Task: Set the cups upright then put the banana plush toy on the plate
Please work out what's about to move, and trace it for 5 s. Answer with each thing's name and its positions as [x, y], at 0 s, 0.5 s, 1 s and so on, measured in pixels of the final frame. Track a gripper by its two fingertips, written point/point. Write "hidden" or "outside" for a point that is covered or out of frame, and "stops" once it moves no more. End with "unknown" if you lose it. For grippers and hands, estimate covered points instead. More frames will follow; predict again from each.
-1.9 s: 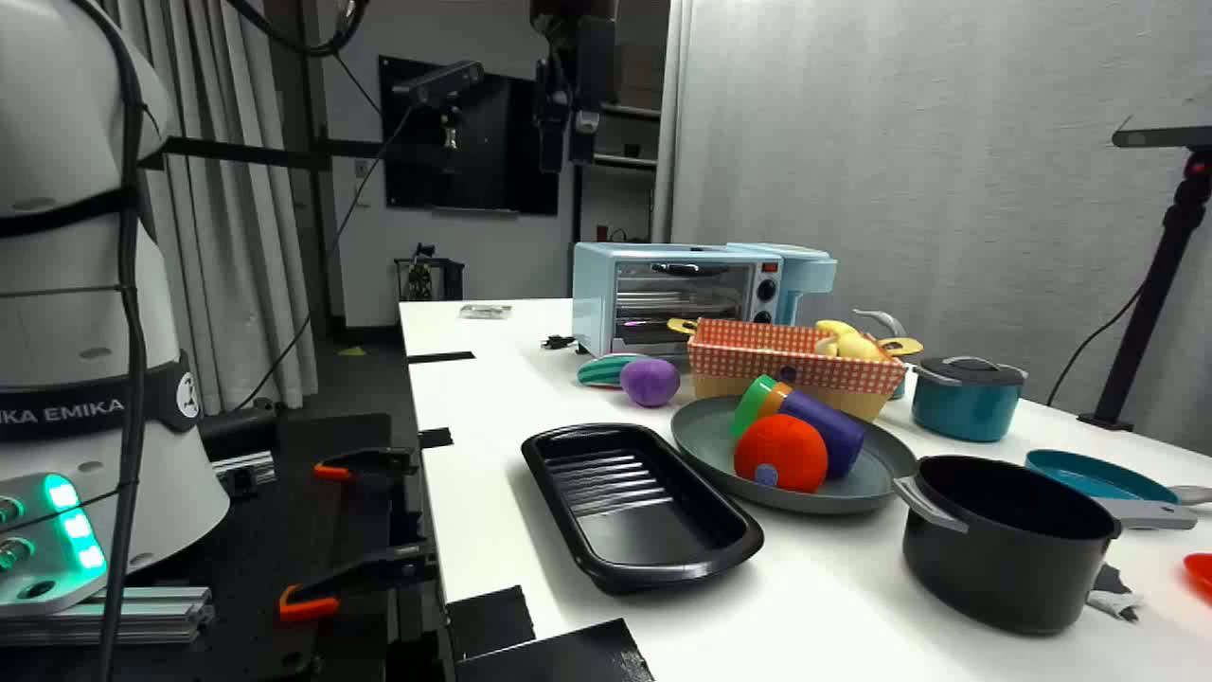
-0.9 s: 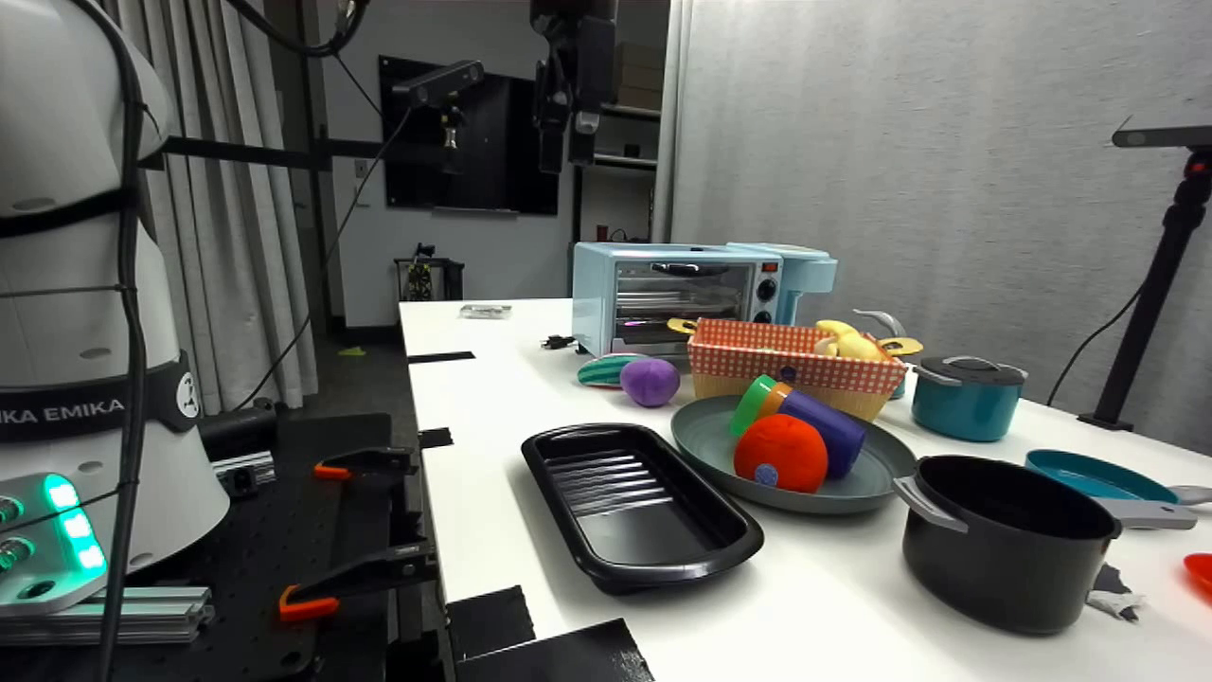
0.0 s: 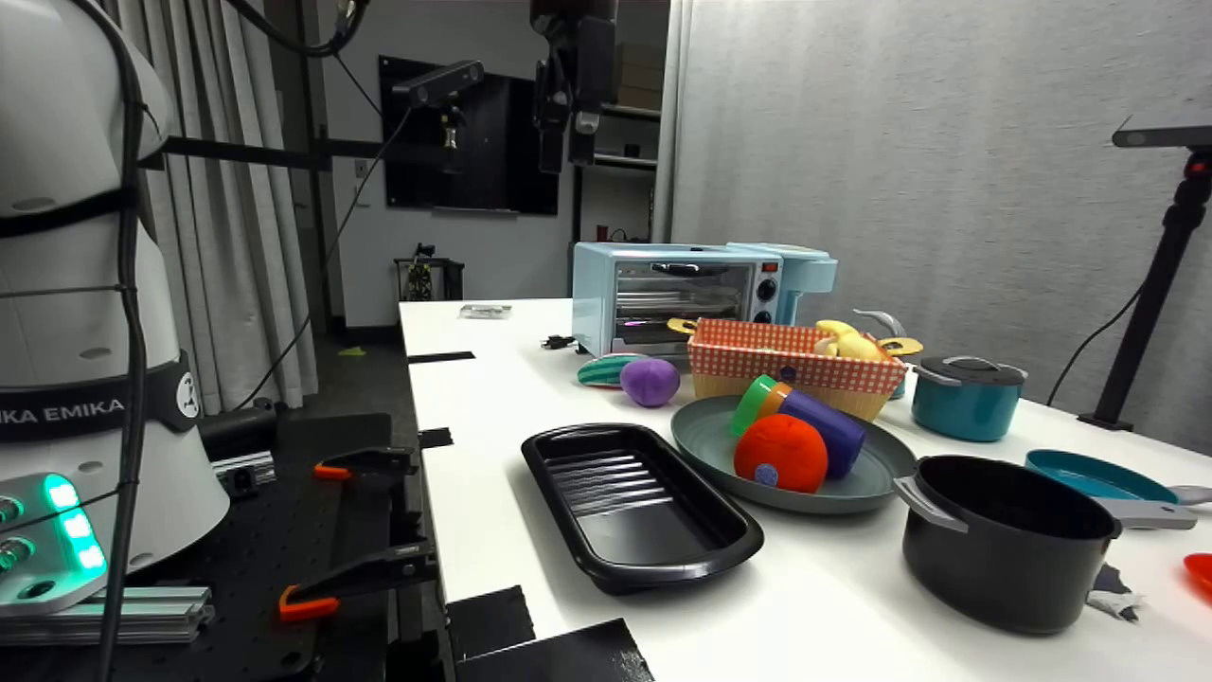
gripper: [581, 163]/[554, 172] [581, 163]/[554, 172] [581, 163]/[554, 172] [581, 163]/[554, 172] [581, 163]/[554, 172] [581, 163]/[554, 172] [581, 163]/[554, 172] [581, 163]/[554, 172] [583, 171]/[556, 179] [628, 202]/[594, 209] [695, 251]/[648, 263]

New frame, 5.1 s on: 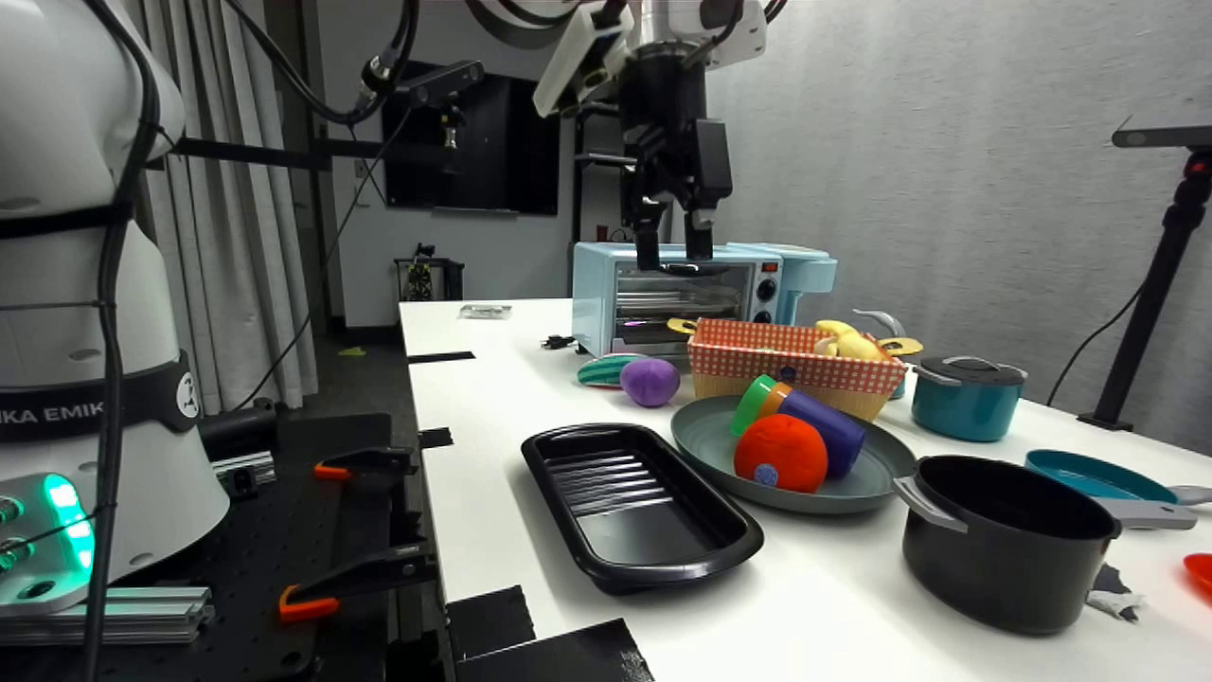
gripper: [700, 259]/[652, 270] [735, 289]/[680, 302] [742, 295]/[687, 307] [742, 295]/[687, 307] [758, 298]/[698, 315] [793, 313]/[726, 334] [794, 339]/[730, 355] [803, 363]/[738, 379] [833, 380]/[763, 402] [841, 391]/[793, 411] [832, 386]/[820, 391]

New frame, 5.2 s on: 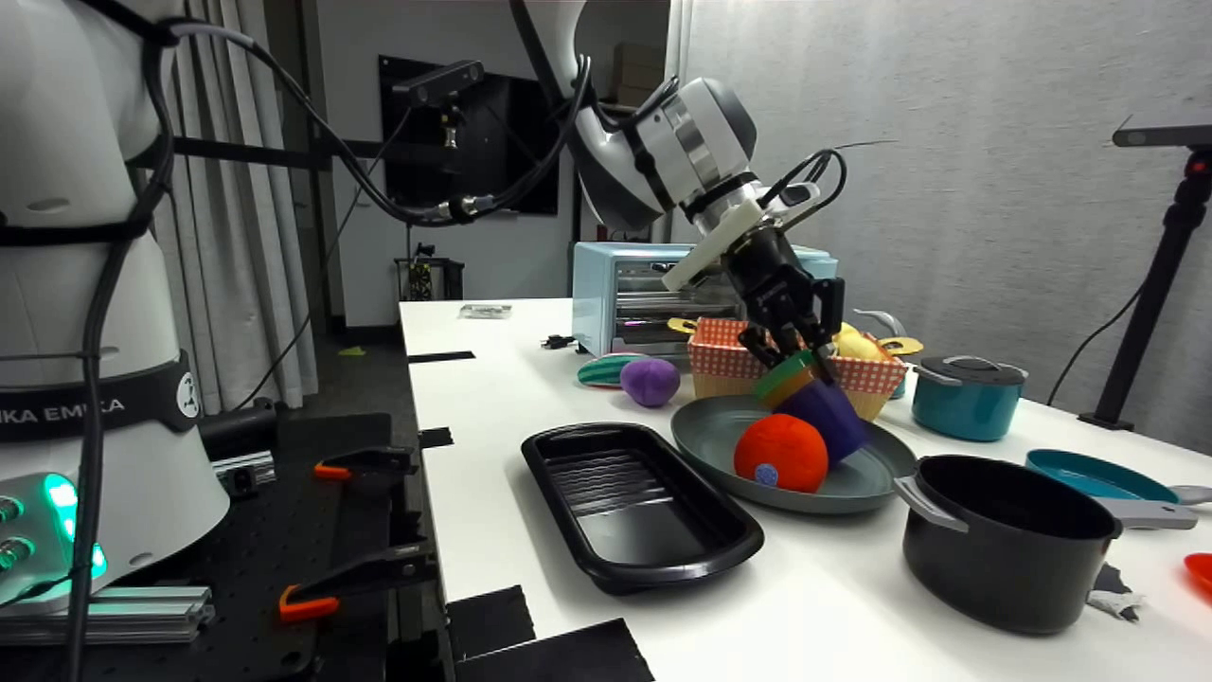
stacked purple, orange and green cups: [810, 405] [813, 383] [814, 371] [814, 364] [806, 377] [806, 385] [809, 390] stops
gripper: [833, 380]/[823, 385] [832, 362]/[824, 366] [830, 346]/[823, 347] [827, 346]/[823, 345] [813, 371]/[810, 369] [807, 380]/[806, 376] [804, 389]/[805, 385] [800, 398]/[807, 382] [822, 381]/[820, 365] [840, 316]/[822, 316] [809, 292]/[777, 296]

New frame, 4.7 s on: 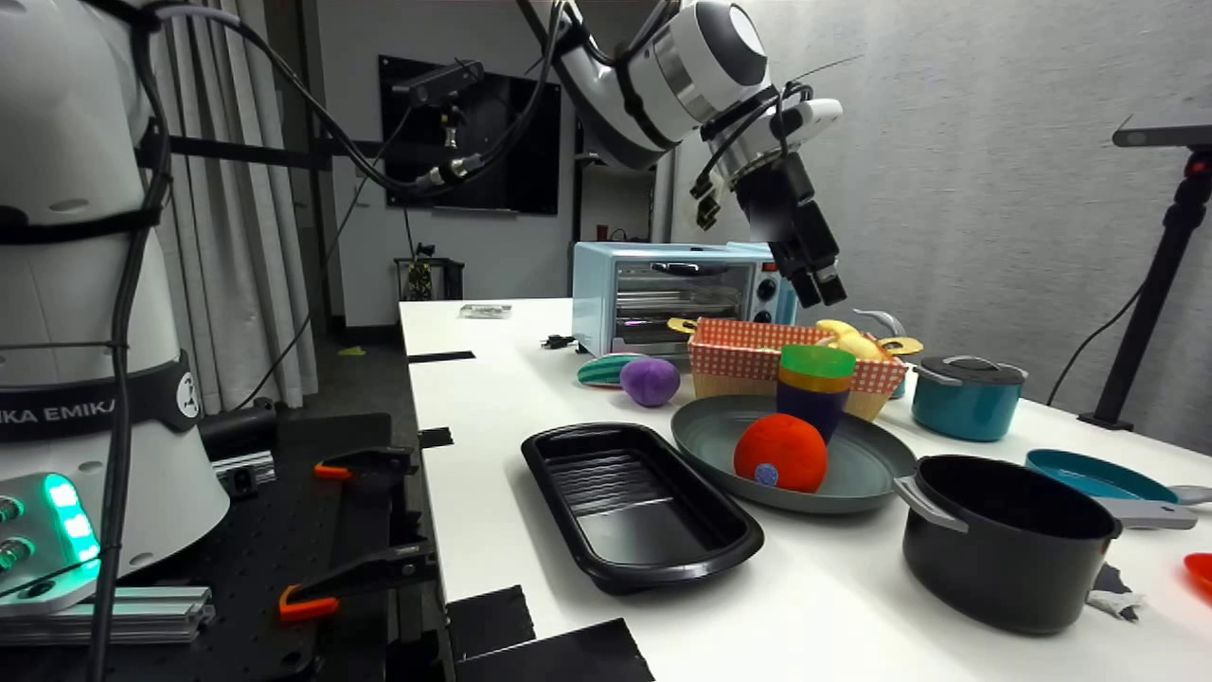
gripper: [835, 302]/[813, 305] [801, 293]/[762, 299] [804, 318]/[751, 324] [817, 320]/[760, 327] [817, 321]/[760, 328] [837, 321]/[777, 331] [857, 322]/[797, 334] [847, 347]/[790, 354] [841, 356]/[790, 358] [841, 351]/[796, 351] [828, 359]/[789, 359]

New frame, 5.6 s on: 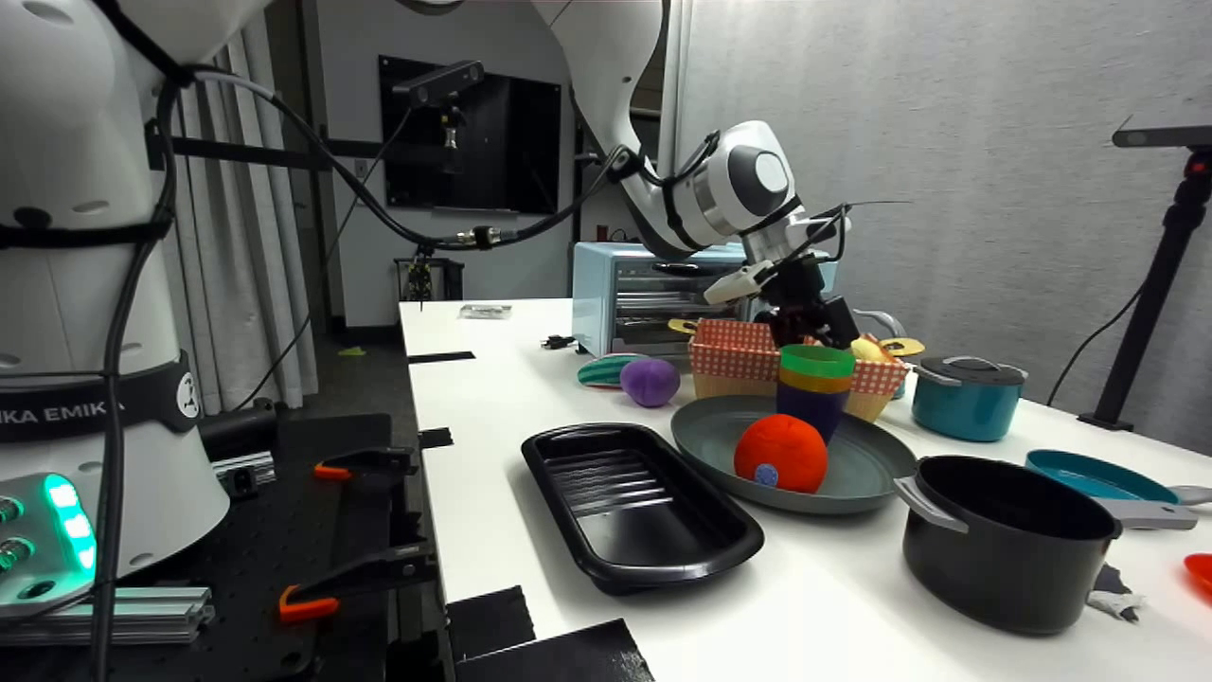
yellow banana plush toy: [852, 352] [855, 351] [860, 350] [864, 350] [870, 345] [867, 344] [868, 335] [872, 326] [879, 322] [875, 332] [874, 348]
red and green watermelon plush toy: hidden hidden hidden hidden hidden [820, 349] [821, 338] [824, 328] [827, 325] [819, 336] [812, 346]
gripper: [846, 374]/[806, 373] [848, 382]/[808, 380] [842, 390]/[819, 388] [834, 392]/[828, 391] [833, 377]/[828, 377] [822, 347]/[817, 349] [820, 329]/[815, 331] [825, 317]/[821, 319] [838, 306]/[834, 309] [820, 326]/[816, 329] [814, 330]/[797, 341]

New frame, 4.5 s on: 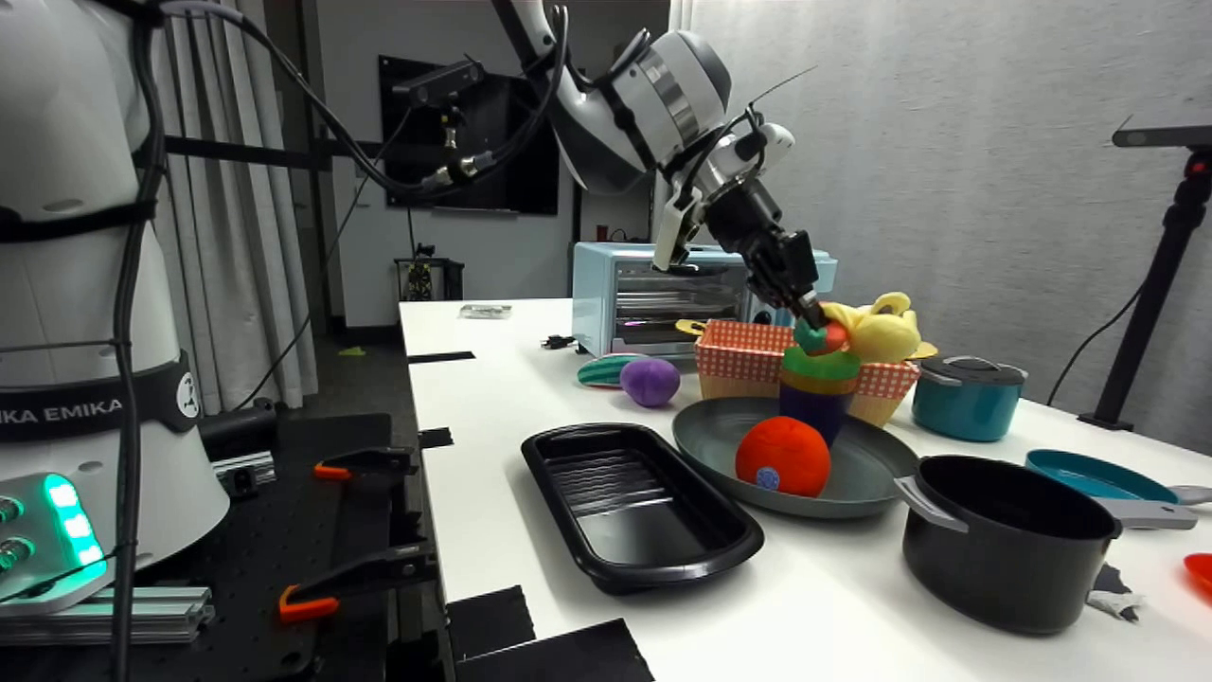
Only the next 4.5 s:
yellow banana plush toy: [875, 332] [875, 343] [853, 425] [845, 458] stops
red and green watermelon plush toy: [820, 335] [812, 346] [810, 356] stops
gripper: [821, 324]/[817, 327] [814, 331]/[798, 341] [814, 316]/[782, 337] [812, 317]/[780, 338] [816, 297]/[784, 320] [795, 269]/[768, 294] [759, 265]/[752, 286] [723, 265]/[746, 284] [682, 264]/[736, 280] [670, 247]/[746, 259]

